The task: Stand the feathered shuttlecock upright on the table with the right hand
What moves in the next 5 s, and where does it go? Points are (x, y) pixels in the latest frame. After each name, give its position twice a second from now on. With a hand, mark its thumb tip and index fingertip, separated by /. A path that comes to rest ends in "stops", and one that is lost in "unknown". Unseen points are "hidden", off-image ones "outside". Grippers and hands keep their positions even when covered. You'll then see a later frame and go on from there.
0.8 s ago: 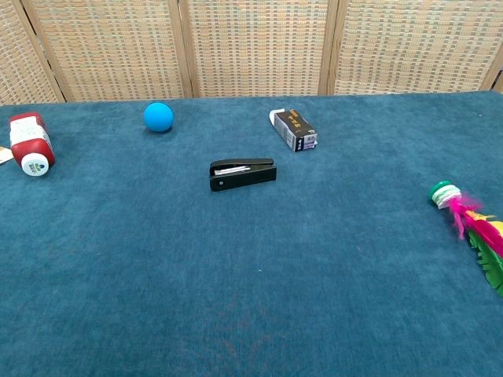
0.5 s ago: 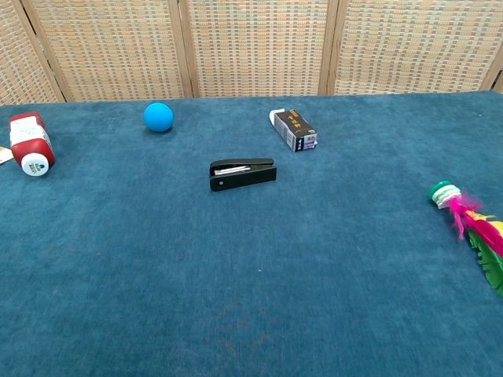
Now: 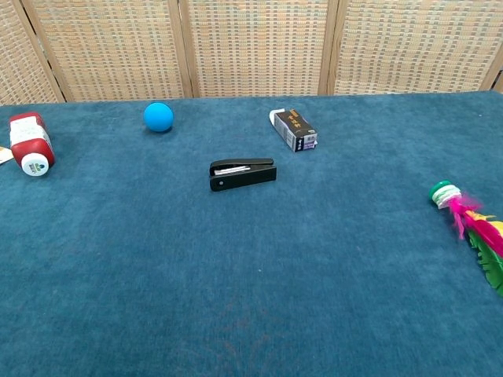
five-fingered robot hand: outside (501, 173)/(494, 126) (501, 181)/(442, 132) (501, 210)/(472, 189) (501, 228)/(466, 209) (501, 239)/(468, 220) (501, 244)/(483, 225) (501, 253)/(491, 237) (501, 261)/(496, 249) (501, 267)/(499, 258) (501, 268)/(501, 262)

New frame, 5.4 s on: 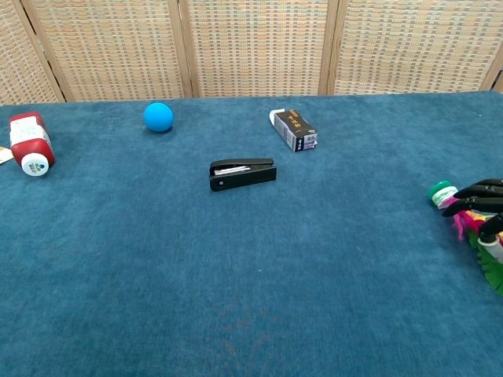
colorful feathered shuttlecock: (486, 237) (485, 235) (484, 230) (476, 213) (465, 191) (455, 172) (449, 168) (442, 170) (431, 159) (439, 162) (441, 163)
five-fingered robot hand: (501, 268)/(501, 263) (501, 265)/(501, 260) (501, 256)/(501, 251) (493, 220)/(493, 214) (474, 173)/(474, 169) (463, 140)/(463, 136) (463, 135)/(464, 130) (467, 141)/(468, 136) (484, 135)/(434, 103) outside outside

